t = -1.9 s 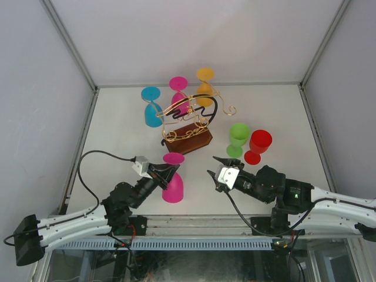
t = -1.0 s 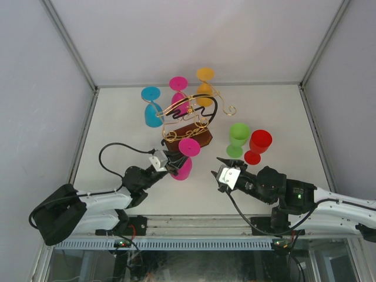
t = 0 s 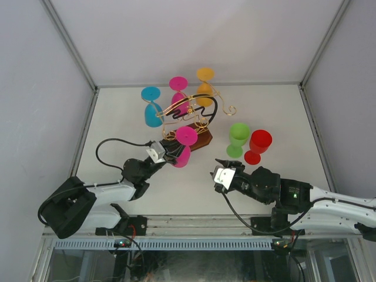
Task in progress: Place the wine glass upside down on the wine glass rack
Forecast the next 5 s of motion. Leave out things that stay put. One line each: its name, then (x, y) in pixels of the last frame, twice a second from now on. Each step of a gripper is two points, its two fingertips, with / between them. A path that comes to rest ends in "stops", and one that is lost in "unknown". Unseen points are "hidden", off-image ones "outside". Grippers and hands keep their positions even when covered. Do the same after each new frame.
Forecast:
pink plastic wine glass: (182, 149) (180, 148) (178, 148) (175, 147) (171, 144) (166, 145) (167, 150) (170, 150) (173, 147) (175, 145) (176, 146)
robot's left gripper: (189, 137)/(189, 137) (189, 141)/(189, 141) (187, 139)/(187, 139) (182, 134)/(182, 134) (175, 130)/(175, 130) (171, 132)/(171, 132) (171, 137)/(171, 137) (175, 140)/(175, 140) (179, 134)/(179, 134) (175, 130)/(179, 133) (164, 131)/(178, 141)

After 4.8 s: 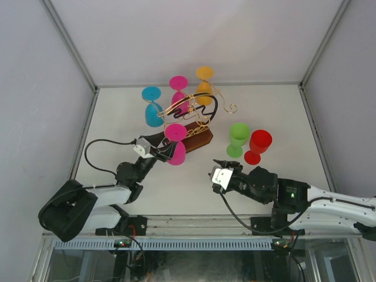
robot's left gripper: (168, 130)/(178, 137) (154, 139)/(170, 148) (147, 146)/(164, 151) (144, 155)/(161, 155) (138, 160)/(156, 159) (130, 158)/(149, 158) (130, 160)/(149, 159) (129, 160)/(149, 159) (129, 160)/(149, 159) (129, 160)/(148, 159) (126, 161)/(145, 160)
robot's right gripper: (209, 173)/(213, 161) (210, 171)/(215, 159) (213, 165)/(221, 153) (234, 142)/(248, 136) (242, 140)/(265, 137) (233, 133)/(253, 126) (230, 131)/(250, 123) (228, 131)/(248, 124) (229, 133)/(248, 127) (228, 136)/(247, 129) (226, 139)/(243, 132)

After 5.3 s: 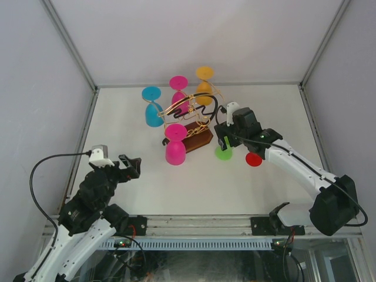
green plastic wine glass: (227, 142) (222, 146) (223, 148) (226, 151) (230, 151) (233, 150) (233, 152) (225, 160) (208, 174) (201, 188) (201, 186)
robot's left gripper: (120, 161)/(139, 158) (114, 157)/(134, 155) (132, 157)/(150, 160) (168, 158)/(188, 168) (189, 154)/(208, 164) (193, 153)/(210, 161) (206, 155)/(208, 156) (197, 151)/(197, 151) (183, 160)/(183, 160) (183, 169)/(183, 169) (185, 165)/(185, 165)
robot's right gripper: (220, 142)/(236, 134) (216, 147)/(232, 138) (219, 149)/(234, 141) (223, 154)/(238, 145) (230, 153)/(244, 145) (236, 151)/(248, 143) (238, 152)/(249, 143) (239, 162)/(253, 146) (239, 161)/(256, 141) (215, 167)/(223, 139) (202, 173)/(205, 153)

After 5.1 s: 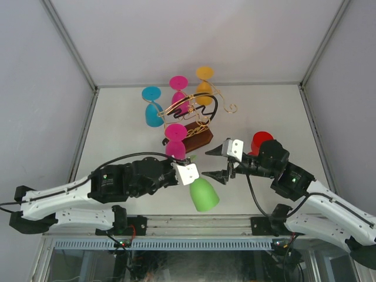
green plastic wine glass: (201, 186) (198, 177) (199, 177) (197, 176) (195, 175) (204, 166) (214, 154) (218, 140) (215, 136) (212, 132) (208, 131)
robot's left gripper: (184, 163)/(184, 163) (181, 154)/(181, 154) (184, 155)/(184, 155) (182, 154)/(182, 154) (178, 146)/(182, 153) (167, 144)/(175, 155) (147, 132)/(160, 141) (136, 139)/(149, 145) (129, 144)/(142, 149) (126, 148)/(140, 153) (127, 148)/(141, 153)
robot's right gripper: (202, 172)/(205, 154) (197, 169)/(201, 160) (191, 168)/(194, 163) (187, 163)/(188, 162) (186, 161)/(186, 160) (198, 153)/(199, 152) (212, 142)/(213, 142) (217, 128)/(217, 127) (214, 125)/(215, 125) (210, 119)/(211, 119) (205, 120)/(206, 119)

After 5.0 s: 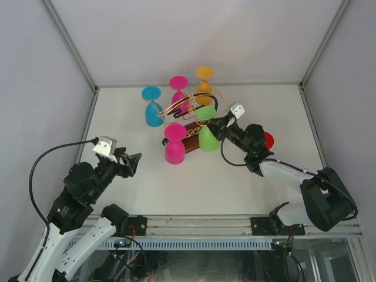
pink plastic wine glass: (175, 146) (173, 146) (170, 147) (168, 147) (167, 147) (166, 148) (167, 149) (169, 150) (170, 152) stops
green plastic wine glass: (207, 131) (205, 133) (203, 135) (201, 136) (199, 137) (199, 138) (200, 141) (203, 143) stops
gold wire rack with wooden base: (189, 121) (189, 122) (188, 124) (187, 124) (187, 125) (187, 126) (188, 127) (189, 128) stops
robot's right gripper: (205, 120)/(206, 119) (202, 123)/(202, 122) (198, 125)/(199, 124) (197, 127)/(197, 126) (195, 127)/(195, 126) (194, 131)/(194, 130) (195, 134)/(195, 133) (198, 135)/(198, 134) (197, 135)/(197, 134) (197, 134)/(198, 133) (203, 134)/(204, 133)

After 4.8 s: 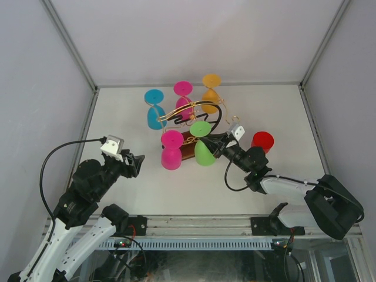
robot's left gripper: (130, 150)/(144, 155) (131, 150)/(144, 155) (131, 150)/(144, 155) (131, 150)/(144, 155) (126, 149)/(141, 153) (123, 149)/(139, 152) stops
robot's right gripper: (201, 134)/(202, 133) (204, 137)/(204, 136) (207, 131)/(208, 130) (204, 132)/(208, 129) (211, 143)/(225, 131) (238, 142)/(260, 135) (254, 141)/(278, 140) (256, 136)/(281, 137) (255, 129)/(278, 131) (253, 131)/(275, 134) (250, 141)/(272, 143)

